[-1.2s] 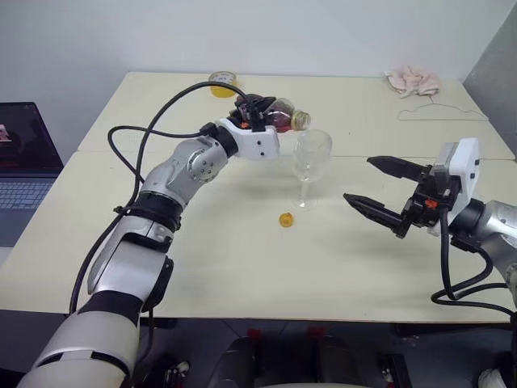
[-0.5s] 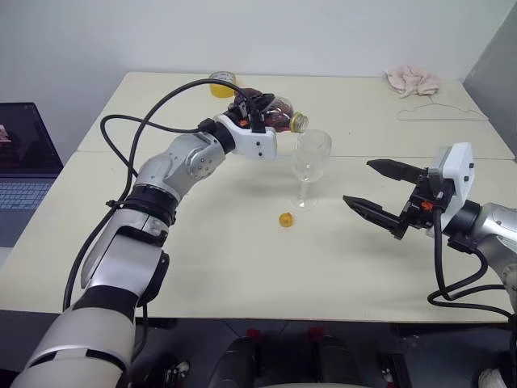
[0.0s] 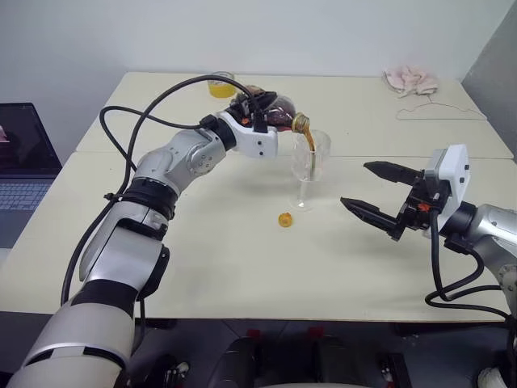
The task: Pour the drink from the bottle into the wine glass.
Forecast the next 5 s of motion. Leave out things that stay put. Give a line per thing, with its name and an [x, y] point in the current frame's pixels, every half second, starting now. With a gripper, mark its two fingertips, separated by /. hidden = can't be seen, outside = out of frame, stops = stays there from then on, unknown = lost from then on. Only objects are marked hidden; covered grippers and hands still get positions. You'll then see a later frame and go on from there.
plastic bottle of dark drink: [269, 109] [271, 108] [269, 106] [271, 105] [269, 105] [269, 105] [271, 96] [242, 77] [202, 132] [180, 171] [176, 173]
left gripper: [277, 93]/[267, 119] [279, 92]/[269, 117] [279, 90]/[267, 115] [280, 88]/[269, 114] [279, 88]/[268, 114] [279, 88]/[267, 114] [275, 78]/[271, 107] [227, 74]/[254, 83] [188, 129]/[215, 131] [167, 167]/[194, 165] [158, 178]/[195, 177]
right gripper: [363, 165]/[340, 199] [361, 166]/[338, 200] [361, 166]/[338, 200] [360, 167]/[338, 200] [361, 168]/[338, 201] [359, 170]/[337, 203] [357, 171]/[335, 205] [356, 171]/[335, 205] [350, 161]/[330, 198] [341, 158]/[324, 196] [336, 158]/[321, 196]

